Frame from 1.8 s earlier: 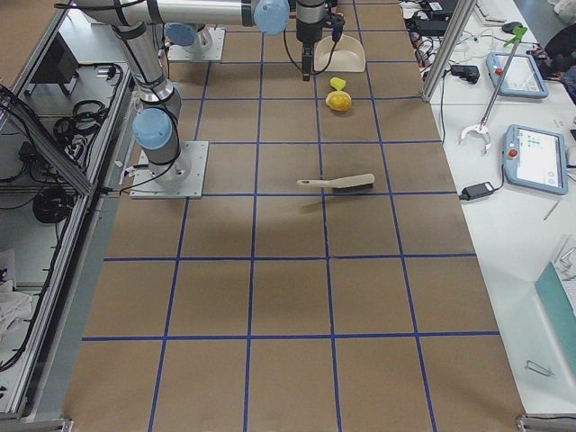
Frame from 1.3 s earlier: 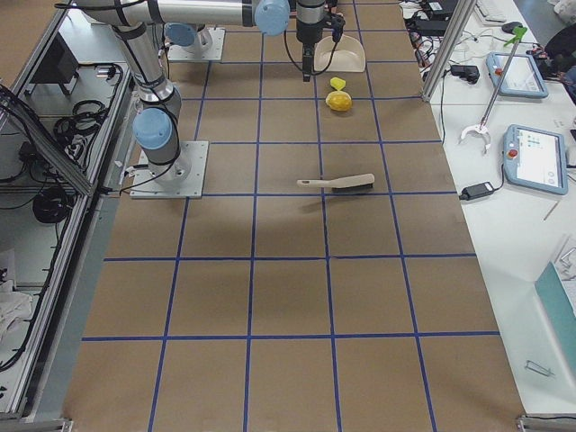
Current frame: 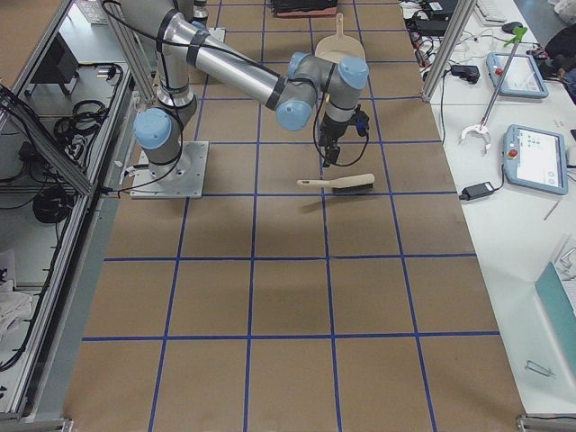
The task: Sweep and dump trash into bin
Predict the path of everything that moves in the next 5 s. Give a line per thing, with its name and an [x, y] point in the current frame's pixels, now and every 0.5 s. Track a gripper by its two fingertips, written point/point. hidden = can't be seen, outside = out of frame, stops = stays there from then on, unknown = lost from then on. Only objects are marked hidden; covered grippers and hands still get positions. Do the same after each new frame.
beige hand brush with black bristles: [341, 183] [341, 183] [341, 183] [341, 182] [339, 176] [337, 165] [335, 153] [331, 141] [326, 129] [324, 122] [324, 118]
robot's left gripper: outside/[331, 6] [349, 10]/[331, 13] [351, 18]/[334, 19] [349, 23]/[334, 23] [348, 23]/[332, 23] [347, 24]/[332, 24] [345, 26]/[333, 25] stops
robot's right gripper: [321, 145]/[325, 165] [315, 170]/[321, 190] [309, 176]/[315, 194] [308, 180]/[312, 193] [309, 184]/[311, 189] [308, 178]/[309, 184] [304, 151]/[305, 156] [299, 131]/[299, 135] [295, 121]/[295, 124] [295, 113]/[294, 116] [295, 108]/[294, 111]

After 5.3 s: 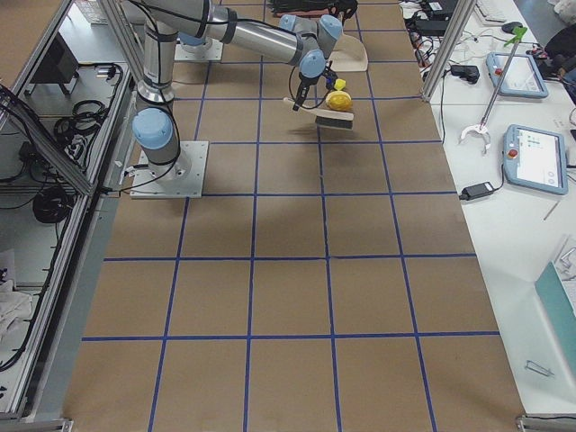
beige hand brush with black bristles: [324, 115] [325, 111] [327, 106] [330, 101] [332, 96] [333, 89] [332, 83] [331, 76] [329, 67] [327, 60] [329, 55]
orange-yellow potato-like lump: [339, 102] [339, 101] [340, 99] [341, 95] [342, 90] [343, 85] [344, 80] [346, 74] [349, 66] [352, 61] [357, 59]
small yellow sponge piece: [337, 84] [337, 84] [338, 82] [338, 78] [339, 75] [340, 70] [342, 65] [343, 60] [343, 54] [343, 49] [344, 48]
pale curved food scrap: [337, 95] [337, 95] [337, 93] [338, 89] [338, 85] [339, 81] [340, 76] [340, 70] [340, 62] stops
robot's right gripper: [295, 106]/[295, 110] [298, 103]/[297, 106] [300, 98]/[298, 102] [303, 93]/[302, 97] [306, 86]/[304, 89] [308, 77]/[306, 81] [306, 72]/[304, 76] [303, 66]/[302, 70] [300, 58]/[298, 62] [302, 52]/[301, 56] [303, 45]/[302, 49]

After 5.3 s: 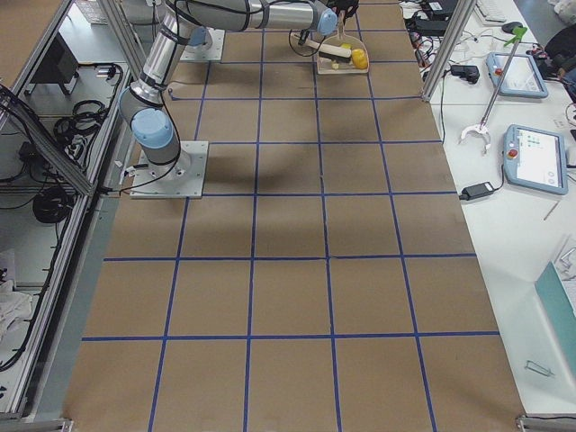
beige hand brush with black bristles: [329, 51] [327, 50] [325, 50] [323, 50] [323, 63] [325, 82] [328, 103] [338, 132] [348, 156] [355, 177] [352, 178]
beige dustpan: [342, 53] [342, 53] [342, 53] [342, 53] [344, 48] [347, 41] [349, 32] [347, 14] [341, 6] [333, 1] hidden
orange-yellow potato-like lump: [359, 58] [359, 58] [359, 58] [360, 58] [361, 52] [363, 44] [364, 34] [362, 14] hidden hidden hidden
small yellow sponge piece: [345, 48] [346, 49] [346, 49] [346, 49] [346, 45] [346, 38] [346, 30] [344, 13] hidden hidden hidden
pale curved food scrap: [340, 62] [341, 61] [341, 61] [342, 61] [343, 56] [344, 49] [345, 40] [344, 22] hidden hidden hidden
robot's left gripper: [343, 26]/[337, 26] [343, 26]/[337, 26] [343, 26]/[337, 26] [343, 26]/[337, 26] [344, 26]/[337, 26] [343, 20]/[337, 20] [342, 9]/[335, 9] outside outside outside outside
robot's right gripper: [302, 40]/[301, 44] [300, 38]/[298, 42] [293, 33]/[291, 37] [292, 35]/[290, 39] [293, 51]/[292, 55] [293, 73]/[292, 77] [299, 95]/[298, 99] [307, 123]/[307, 128] [317, 154]/[318, 159] [323, 173]/[324, 179] [321, 177]/[321, 182]

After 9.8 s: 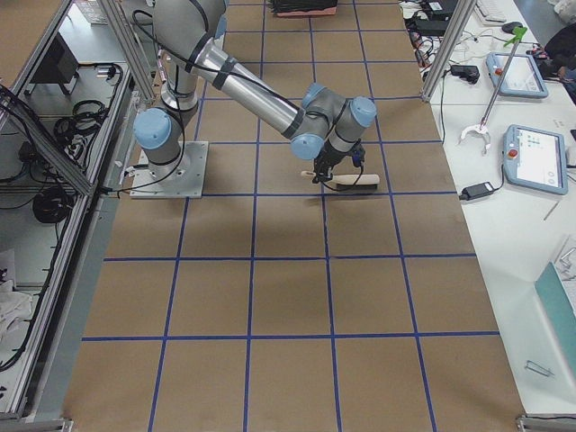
beige dustpan: hidden hidden hidden [334, 19] [337, 29] [341, 39] [343, 46] stops
robot's left gripper: outside outside outside outside [339, 10]/[333, 9] [344, 15]/[337, 14] [348, 17]/[342, 16] [348, 19]/[341, 18] stops
robot's right gripper: [313, 176]/[314, 182] [313, 175]/[314, 184] [314, 173]/[315, 185] [324, 168]/[326, 184] [329, 144]/[332, 163] [317, 115]/[319, 135] [306, 92]/[306, 111] [311, 70]/[309, 88] [316, 61]/[314, 78] stops

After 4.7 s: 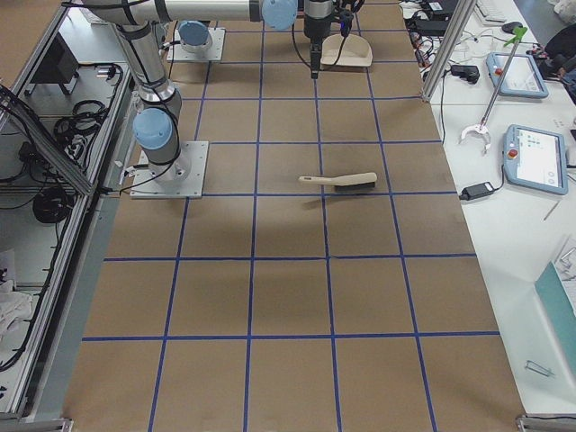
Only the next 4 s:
robot's left gripper: [349, 21]/[342, 21] [350, 20]/[342, 20] [353, 4]/[340, 5] outside outside outside outside outside outside

